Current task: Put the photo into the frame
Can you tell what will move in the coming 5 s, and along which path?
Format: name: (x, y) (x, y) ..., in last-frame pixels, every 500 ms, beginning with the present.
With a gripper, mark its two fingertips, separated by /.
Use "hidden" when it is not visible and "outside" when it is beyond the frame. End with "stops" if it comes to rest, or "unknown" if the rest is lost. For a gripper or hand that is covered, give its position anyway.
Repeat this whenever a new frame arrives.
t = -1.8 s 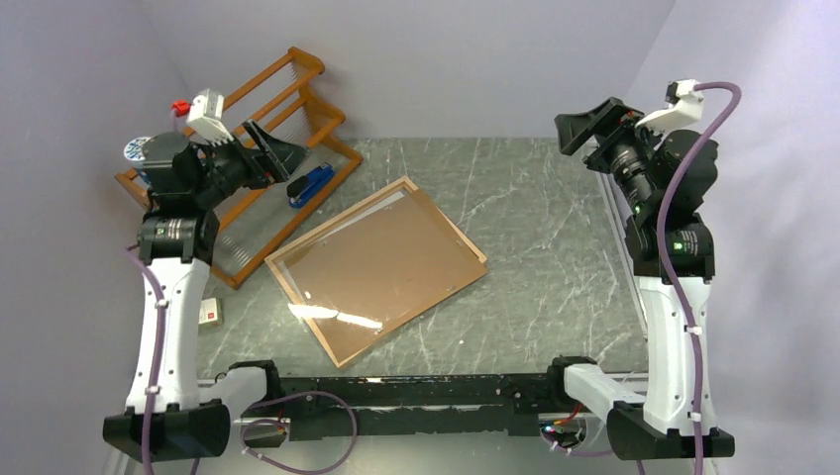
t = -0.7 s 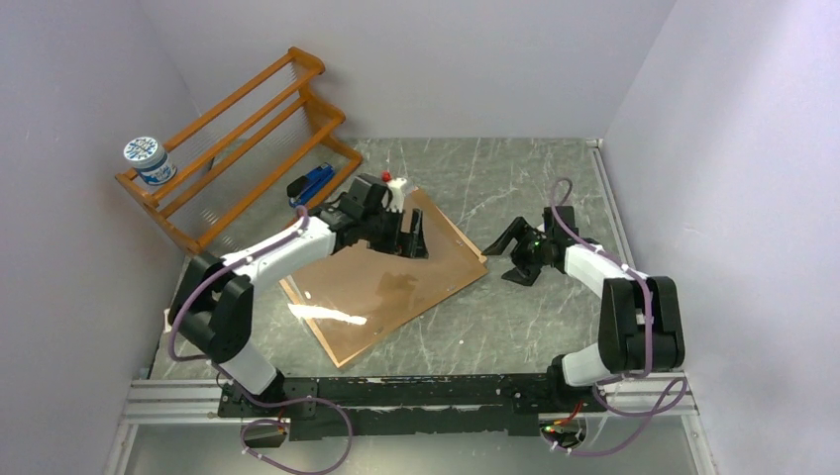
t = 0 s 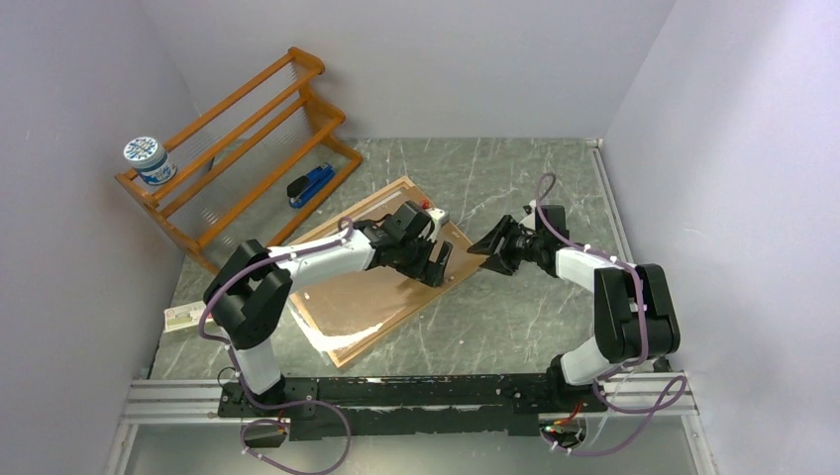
light wooden picture frame: (374, 266) (374, 266) (370, 265) (367, 265) (364, 264) (364, 264) (366, 264) (381, 271) (394, 274) stops
brown backing board: (378, 268) (374, 264) (369, 261) (364, 259) (360, 257) (360, 252) (360, 247) (358, 235) (357, 215) (341, 198) (328, 202)
clear plastic sheet: (378, 268) (374, 264) (369, 261) (364, 259) (360, 257) (360, 252) (360, 247) (357, 234) (355, 214) (339, 197) (326, 201)
white photo sheet: (374, 266) (374, 266) (371, 266) (368, 265) (365, 265) (365, 265) (367, 265) (381, 272) (394, 274) stops
robot's left gripper: (413, 270)/(441, 283) (421, 267)/(449, 287) (415, 263)/(437, 278) (418, 257)/(425, 262) (416, 254)/(424, 259) (414, 244)/(421, 249) (415, 229)/(420, 233) (405, 205)/(409, 207) (384, 164)/(384, 164) (363, 145)/(363, 145) (341, 149)/(341, 149)
robot's right gripper: (469, 250)/(479, 262) (468, 242)/(476, 253) (467, 233)/(474, 245) (470, 220)/(480, 238) (484, 243)/(500, 265) (449, 260)/(468, 279) (454, 263)/(469, 275) (474, 258)/(479, 261) (481, 246)/(499, 255) (468, 272)/(480, 277) (473, 255)/(479, 258)

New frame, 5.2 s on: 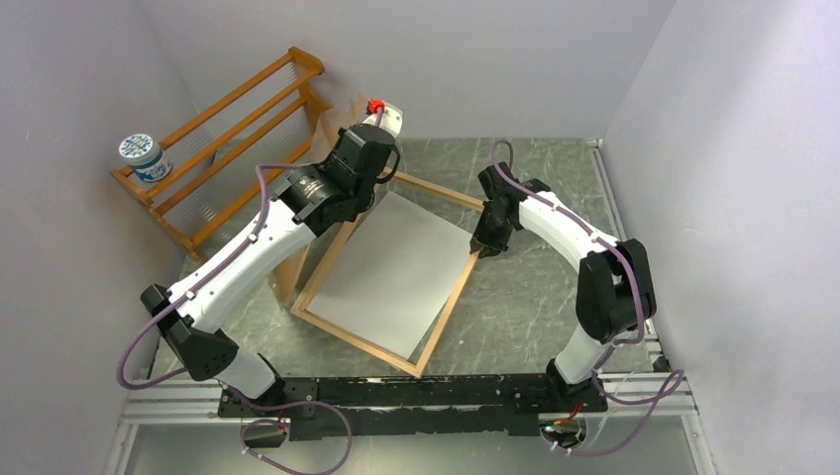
light wooden picture frame: (398, 265) (439, 224) (476, 212) (488, 220) (488, 220) (488, 220) (500, 228) (514, 237) (518, 240) stops
brown backing board: (322, 205) (326, 215) (336, 236) (364, 253) (367, 270) (367, 270) (374, 279) (382, 286) (385, 287) stops
clear plastic sheet: (320, 203) (325, 214) (334, 234) (364, 253) (367, 270) (367, 270) (374, 278) stops
white photo sheet: (394, 272) (397, 268) (400, 267) (406, 272) (406, 272) (406, 272) (415, 278) (426, 287) (429, 290) (428, 290) (438, 293)
robot's left gripper: (339, 156)/(339, 156) (347, 170)/(347, 170) (375, 189)/(375, 189) (414, 208)/(414, 208) (424, 242)/(446, 250) (400, 232)/(429, 237) (362, 261)/(387, 262) (358, 260)/(380, 260) (358, 270)/(377, 270) (355, 271)/(373, 271) (346, 279)/(364, 278)
robot's right gripper: (474, 252)/(480, 255) (509, 229)/(514, 233) (542, 234)/(546, 239) (553, 236)/(562, 246) (547, 243)/(564, 261) (486, 243)/(501, 255) (496, 263)/(511, 274) (541, 247)/(558, 257) (461, 189)/(488, 201) (461, 200)/(482, 207) (468, 202)/(476, 203)

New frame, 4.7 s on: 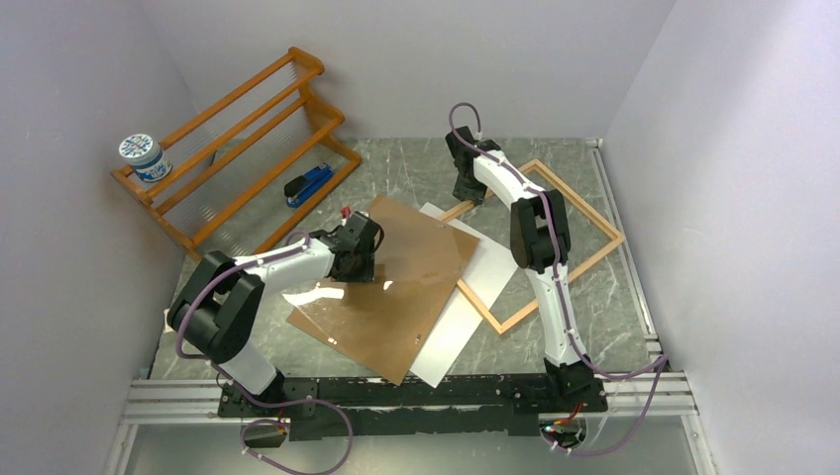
light wooden picture frame: (520, 241) (523, 233) (527, 220) (530, 195) (538, 184) (547, 199) (555, 220) (560, 239) stops
white photo sheet: (428, 290) (448, 295) (467, 297) (478, 289) (478, 289) (478, 289) (478, 289) (478, 289) (477, 288) (472, 284) (447, 261)
robot's left gripper: (348, 278)/(366, 278) (343, 280)/(361, 278) (336, 284)/(354, 281) (337, 282)/(357, 281) (332, 283)/(355, 281) (325, 286)/(350, 284) (342, 260)/(367, 259) (354, 248)/(382, 248) (368, 254)/(388, 254) (355, 256)/(376, 255) (340, 248)/(360, 246)
robot's right gripper: (467, 202)/(477, 204) (466, 202)/(475, 203) (461, 202)/(470, 202) (465, 184)/(472, 184) (475, 176)/(481, 176) (486, 188)/(492, 188) (501, 241)/(506, 240) (487, 228)/(511, 234) (479, 283)/(499, 299) (474, 282)/(492, 298) (451, 255)/(466, 270)

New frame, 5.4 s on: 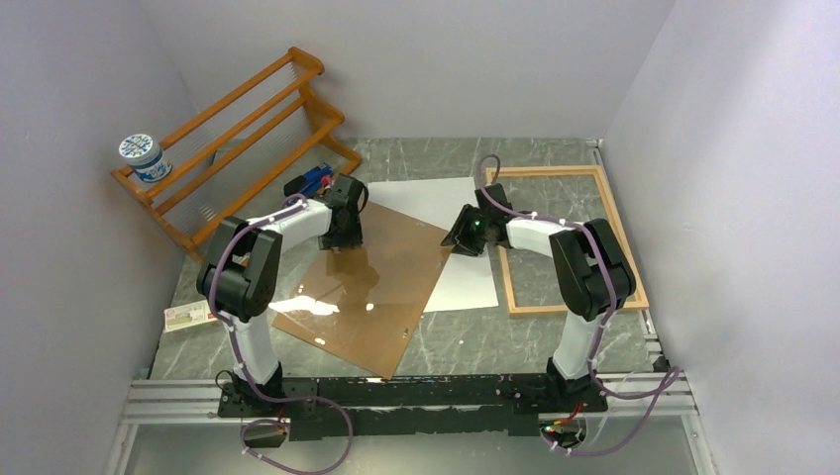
clear plastic sheet: (361, 273) (361, 273) (361, 273) (362, 273) (361, 272) (360, 270) (362, 261) (378, 228) (405, 187) (423, 164) (429, 152)
robot's left gripper: (333, 248)/(353, 245) (335, 249)/(353, 246) (337, 249)/(354, 246) (339, 249)/(354, 247) (341, 250)/(354, 248) (350, 251)/(360, 247) (349, 257)/(365, 251) (324, 198)/(356, 188) (339, 157)/(360, 150) (359, 153)/(372, 146) (371, 122)/(372, 122)
robot's right gripper: (442, 243)/(452, 249) (445, 230)/(457, 237) (449, 229)/(462, 237) (445, 228)/(455, 234) (431, 226)/(440, 232) (418, 255)/(425, 261) (419, 258)/(419, 258) (438, 205)/(438, 205) (469, 163)/(469, 163) (474, 148)/(474, 147) (483, 132)/(483, 132)

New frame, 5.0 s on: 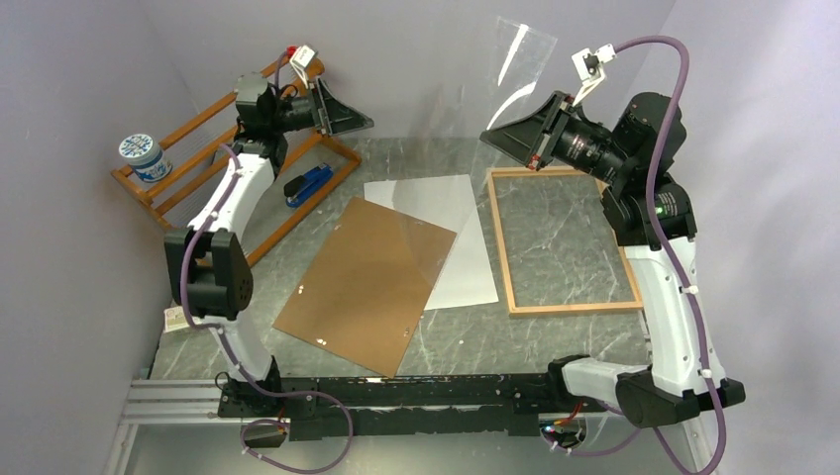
light wooden picture frame: (560, 239) (560, 239) (560, 239) (560, 239) (560, 239) (560, 239) (560, 239) (555, 240) (530, 243) (489, 249) (478, 253)
clear plastic sheet: (429, 152) (432, 146) (427, 135) (421, 132) (397, 137) (373, 158) (359, 171) (355, 174) (344, 176) (332, 175) (341, 167)
robot's left gripper: (370, 122)/(372, 122) (396, 130)/(396, 125) (382, 125)/(376, 124) (365, 135)/(364, 135) (344, 134)/(344, 134) (335, 149)/(335, 149) (336, 158)/(336, 158) (341, 162)/(341, 162) (324, 157)/(324, 157) (317, 159)/(317, 159) (317, 156)/(317, 156)
robot's right gripper: (483, 132)/(483, 132) (480, 140)/(480, 140) (488, 135)/(488, 135) (490, 138)/(490, 138) (488, 149)/(508, 155) (493, 231)/(518, 237) (496, 250)/(507, 251) (500, 251)/(503, 251) (470, 243)/(474, 243) (423, 248)/(426, 249) (397, 237)/(425, 248)

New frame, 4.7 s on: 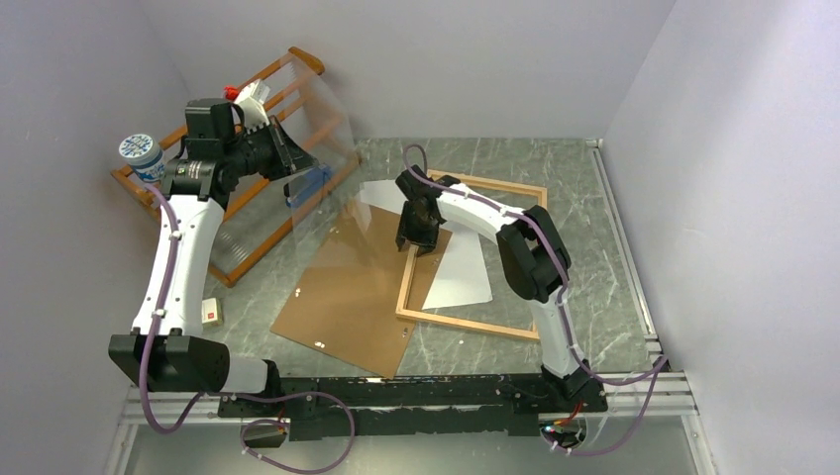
clear plastic sheet: (331, 175) (349, 162) (367, 150) (384, 138) (390, 138) (404, 181) (431, 231) (451, 245) (465, 249) (475, 252) (478, 253)
robot's left gripper: (317, 161)/(317, 161) (322, 148)/(322, 148) (334, 121)/(334, 121) (331, 125)/(331, 125) (332, 123)/(332, 123) (306, 173)/(332, 157) (321, 208)/(345, 193) (363, 230)/(386, 218) (383, 234)/(404, 225) (399, 236)/(417, 231) (398, 240)/(415, 235)
robot's right gripper: (401, 249)/(418, 254) (424, 199)/(449, 217) (428, 145)/(439, 162) (452, 132)/(444, 136) (450, 141)/(449, 141) (448, 177)/(448, 177) (467, 227)/(467, 227) (491, 238)/(491, 238) (505, 247)/(505, 247) (509, 244)/(509, 244) (514, 246)/(514, 246)

